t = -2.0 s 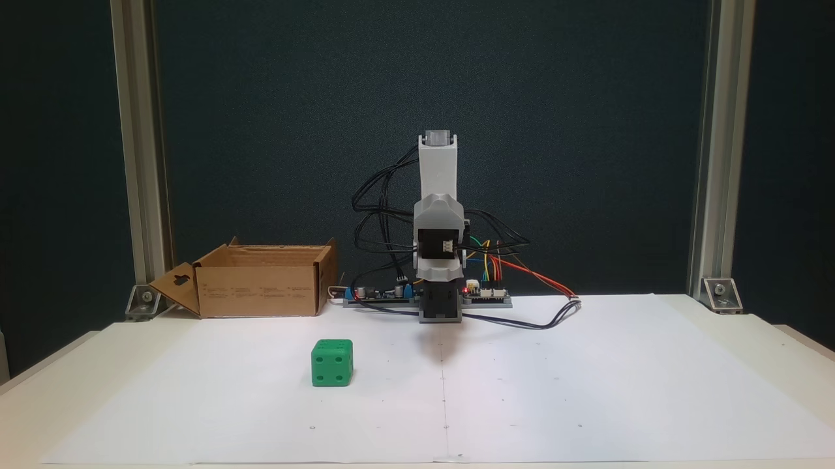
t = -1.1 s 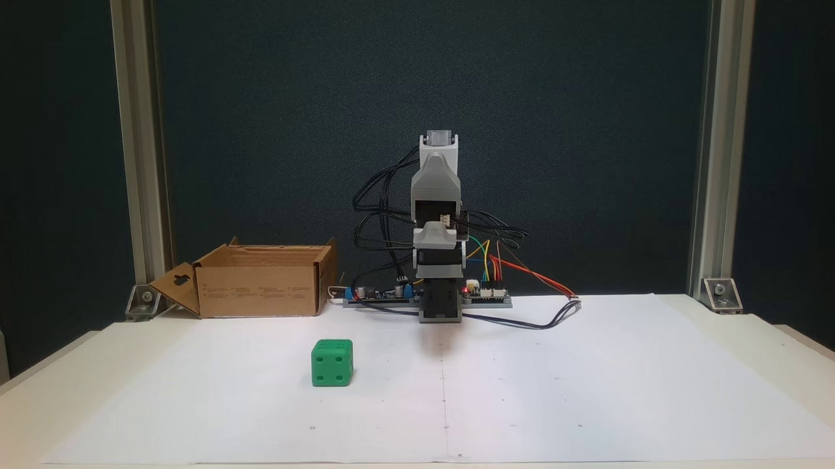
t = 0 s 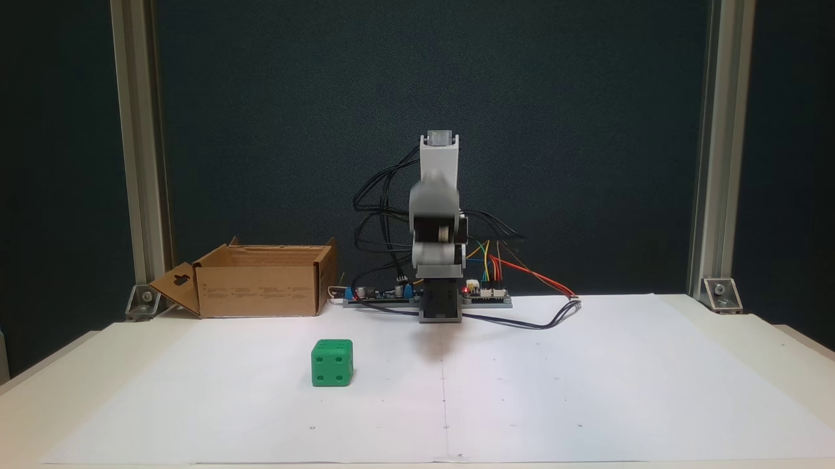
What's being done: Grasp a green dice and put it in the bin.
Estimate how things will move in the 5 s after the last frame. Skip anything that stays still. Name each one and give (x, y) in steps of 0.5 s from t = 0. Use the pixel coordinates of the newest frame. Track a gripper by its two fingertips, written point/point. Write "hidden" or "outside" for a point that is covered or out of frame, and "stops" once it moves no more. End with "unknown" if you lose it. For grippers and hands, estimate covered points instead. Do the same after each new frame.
gripper: (437, 177)/(438, 233) (422, 183)/(424, 240) (371, 239)/(391, 262) (360, 255)/(384, 249) (324, 252)/(346, 248) (329, 280)/(347, 269) (326, 309)/(343, 293) (318, 326)/(336, 308) (317, 326)/(335, 308) (322, 333)/(339, 314) (319, 348)/(337, 329)

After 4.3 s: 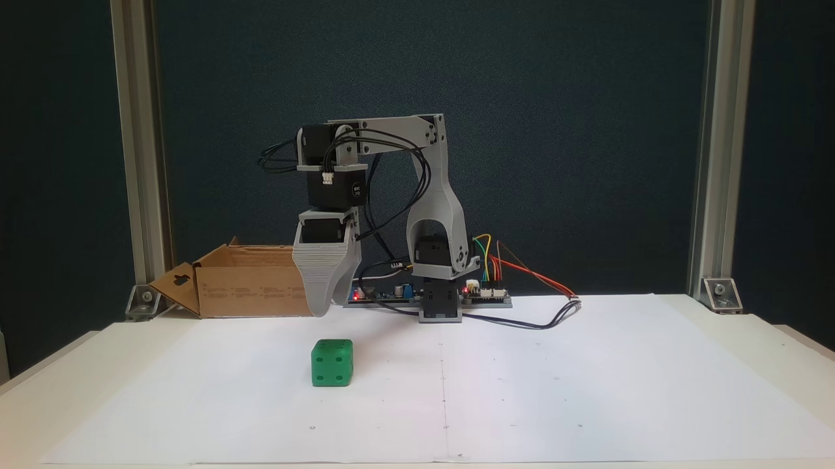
green dice: (333, 362) (333, 362) (333, 362) (333, 362) (333, 362) (333, 362) (334, 360) (334, 266) (296, 234) (271, 223) (271, 232)
gripper: (317, 326)/(335, 308) (319, 345)/(336, 326) (320, 362)/(338, 341) (317, 385)/(335, 362) (316, 395)/(333, 372) (318, 392)/(332, 374) (322, 388)/(331, 376) (313, 296)/(323, 292) (277, 252)/(294, 251) (245, 221)/(266, 225) (258, 237)/(277, 239)

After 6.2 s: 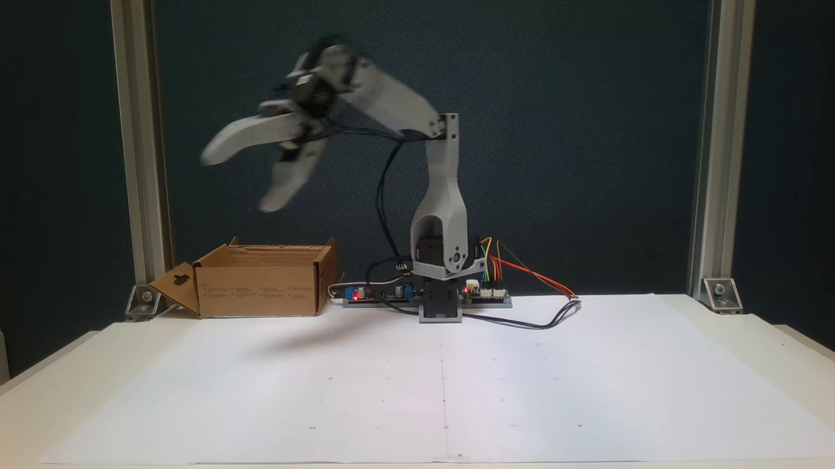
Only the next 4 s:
gripper: (203, 161)/(250, 194) (470, 167)/(463, 208) (449, 245)/(448, 282) (450, 208)/(449, 263) (450, 160)/(451, 221) (450, 177)/(450, 236) (447, 185)/(447, 242) stops

